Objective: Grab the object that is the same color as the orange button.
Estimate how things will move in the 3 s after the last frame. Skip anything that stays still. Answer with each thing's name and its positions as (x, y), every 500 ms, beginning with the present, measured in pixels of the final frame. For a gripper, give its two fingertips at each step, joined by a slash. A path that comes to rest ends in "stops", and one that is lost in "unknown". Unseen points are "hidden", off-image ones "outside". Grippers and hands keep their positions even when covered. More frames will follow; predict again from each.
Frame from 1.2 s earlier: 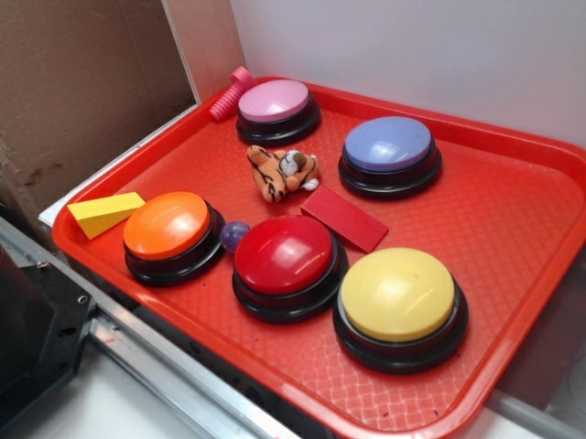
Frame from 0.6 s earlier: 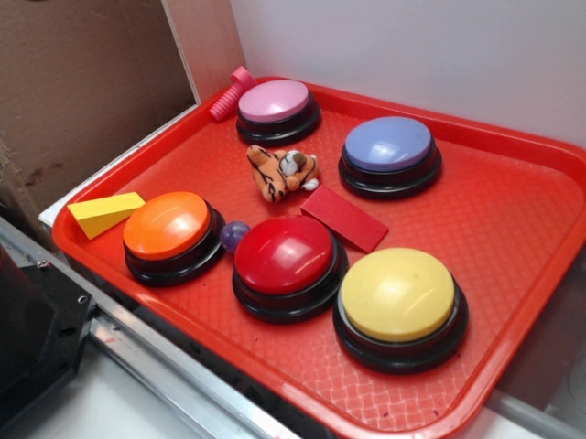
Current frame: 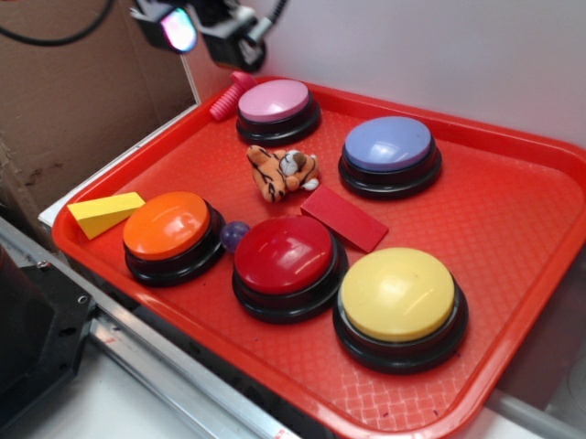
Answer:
orange plush tiger: (281, 173) (281, 173) (281, 173) (280, 175) (279, 179) (272, 177) (259, 136)
robot's right gripper: (180, 49)/(236, 60) (257, 111)/(303, 132) (265, 150)/(311, 171) (266, 156)/(312, 178) (267, 169)/(300, 183) (266, 176)/(292, 187) (245, 132)/(265, 137)

